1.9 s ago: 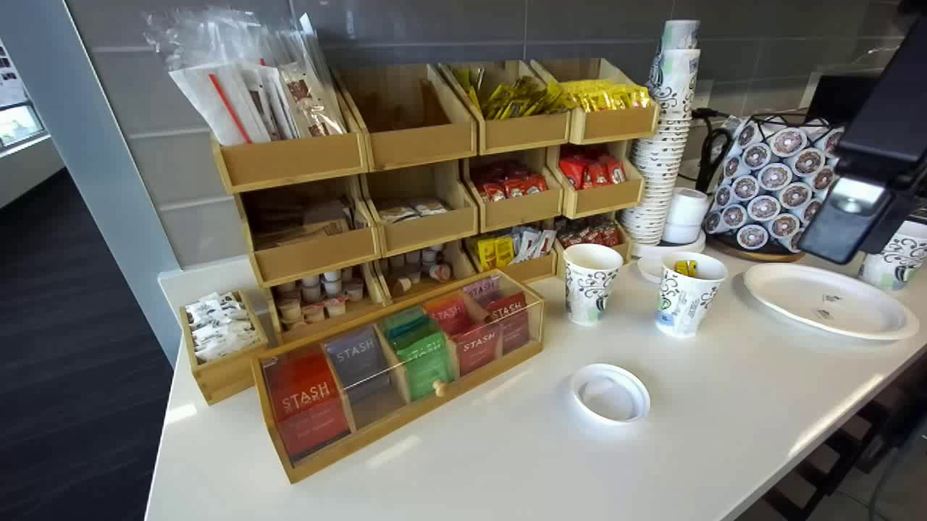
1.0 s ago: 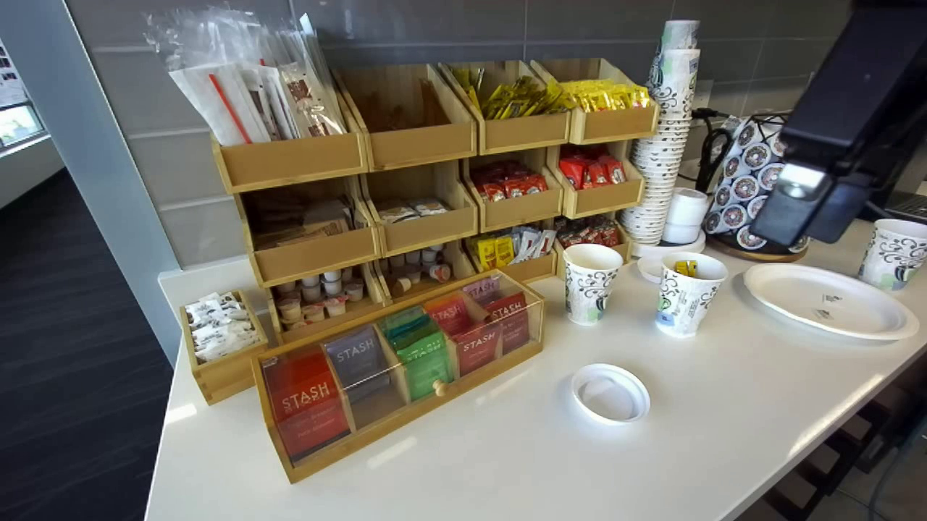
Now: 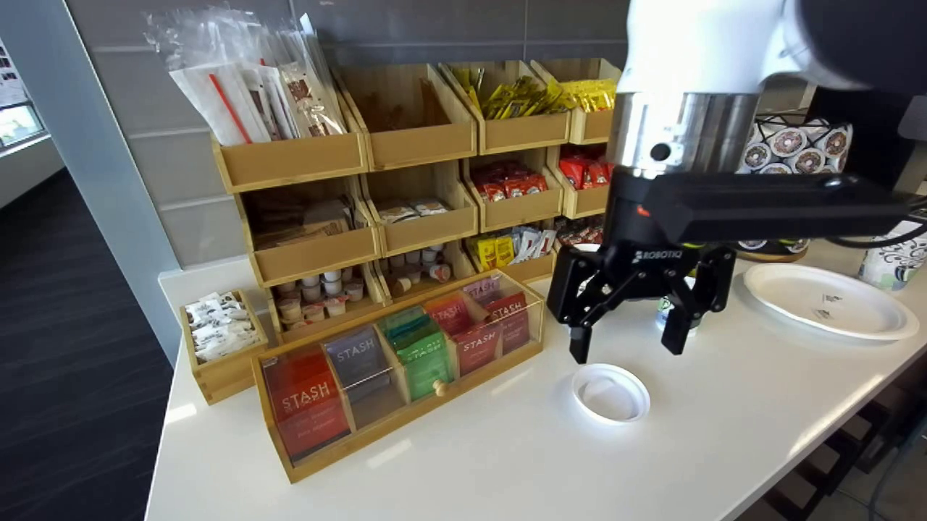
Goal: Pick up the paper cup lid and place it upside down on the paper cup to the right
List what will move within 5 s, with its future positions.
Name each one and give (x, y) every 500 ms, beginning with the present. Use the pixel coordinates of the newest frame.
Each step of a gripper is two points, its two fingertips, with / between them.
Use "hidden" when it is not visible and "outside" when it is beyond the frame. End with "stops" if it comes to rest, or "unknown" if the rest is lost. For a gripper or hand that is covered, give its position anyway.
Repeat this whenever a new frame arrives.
white plastic cup lid: (610, 394) (610, 394) (610, 394) (610, 394) (610, 394) (610, 394) (610, 394) (609, 394) (606, 395) (606, 377) (657, 338)
gripper: (667, 346)/(582, 356) (629, 372)/(550, 378) (607, 384)/(534, 387) (597, 394)/(538, 395) (589, 398)/(548, 399) (585, 398)/(551, 400) (581, 393)/(554, 395) (575, 393)/(563, 394) (571, 394)/(570, 394) (568, 368)/(567, 368) (610, 329)/(610, 329)

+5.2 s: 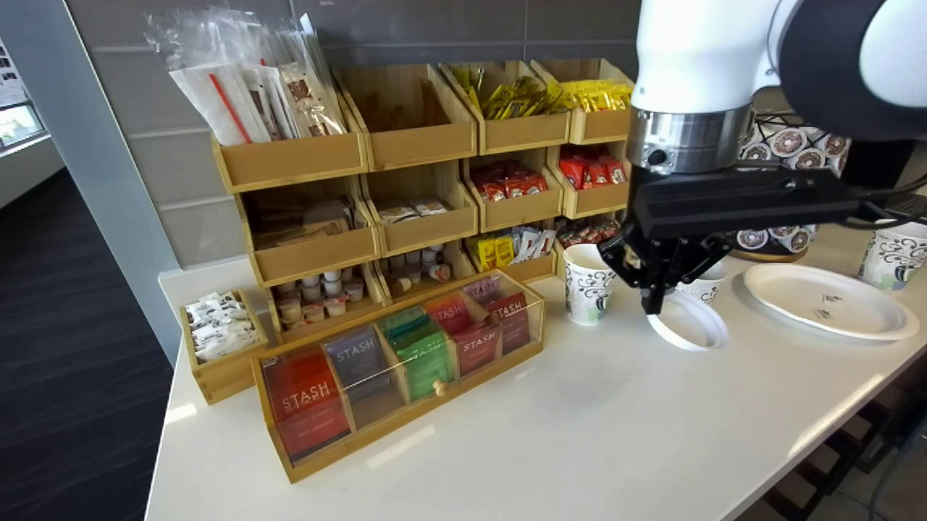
white plastic cup lid: (687, 320) (739, 267) (744, 251) (733, 252) (717, 255) (701, 257) stops
gripper: (648, 308)/(647, 308) (705, 253)/(704, 253) (699, 249)/(699, 249) (703, 236)/(703, 237) (680, 243)/(679, 243) (673, 256)/(673, 256) (680, 256)/(669, 263) (689, 223)/(648, 244) (708, 239)/(649, 253) (741, 250)/(676, 252) (751, 258)/(682, 259)

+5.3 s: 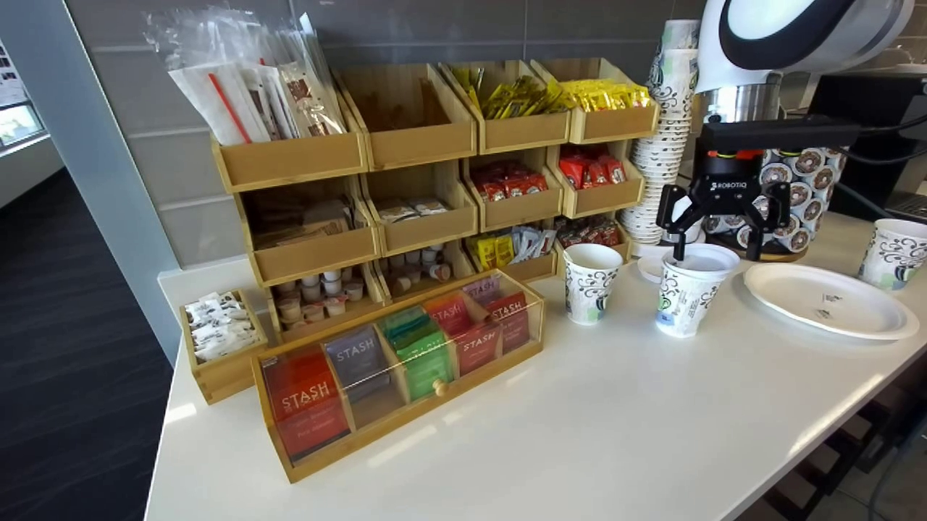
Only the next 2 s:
gripper: (750, 260)/(682, 260) (731, 261)/(667, 258) (727, 256)/(665, 254) (730, 231)/(669, 231) (745, 194)/(690, 204)

